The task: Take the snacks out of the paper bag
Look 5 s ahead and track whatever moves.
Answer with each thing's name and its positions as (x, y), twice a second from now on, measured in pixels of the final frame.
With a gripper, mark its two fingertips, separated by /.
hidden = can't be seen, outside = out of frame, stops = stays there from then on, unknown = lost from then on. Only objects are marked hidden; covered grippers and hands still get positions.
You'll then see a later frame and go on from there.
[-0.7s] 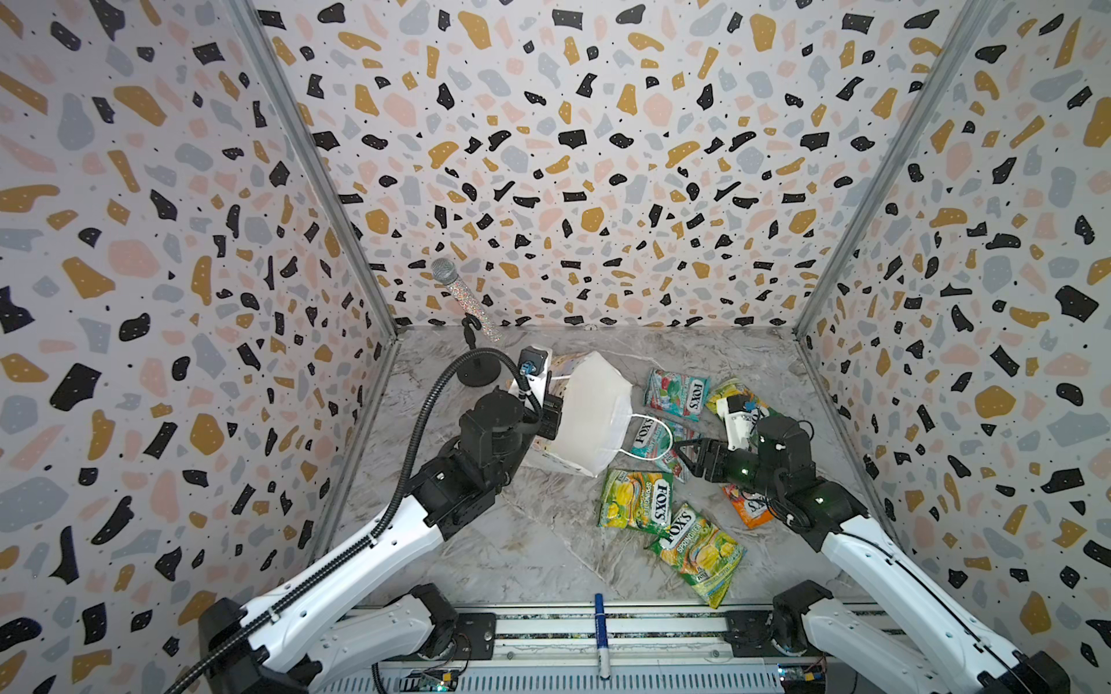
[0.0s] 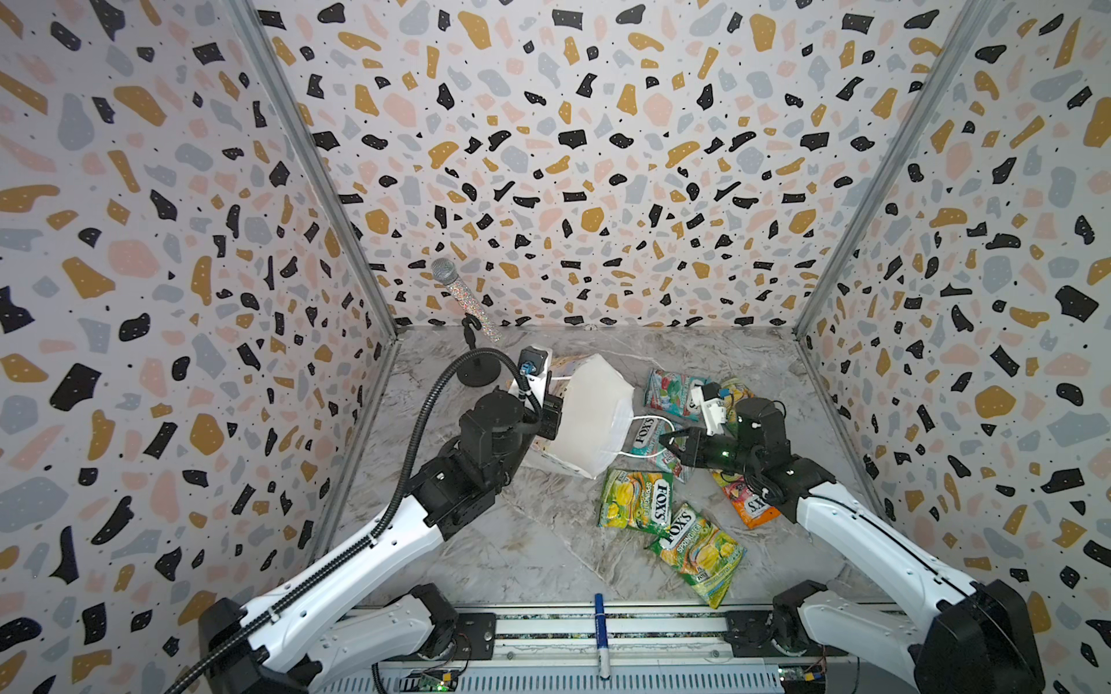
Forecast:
robot's left gripper: (549, 374)/(550, 374) (549, 374)/(551, 374) (558, 379)/(559, 379) (538, 374)/(562, 381) (504, 368)/(552, 377) (448, 374)/(502, 367) (390, 413)/(437, 388) (398, 449)/(444, 428) (411, 443)/(459, 431) stops
robot's right gripper: (660, 437)/(661, 437) (677, 412)/(678, 412) (679, 409)/(679, 409) (661, 395)/(674, 397) (664, 376)/(682, 377) (721, 393)/(750, 400) (779, 432)/(809, 447) (781, 446)/(810, 462) (759, 435)/(790, 442) (744, 430)/(778, 431) (737, 419)/(782, 423)

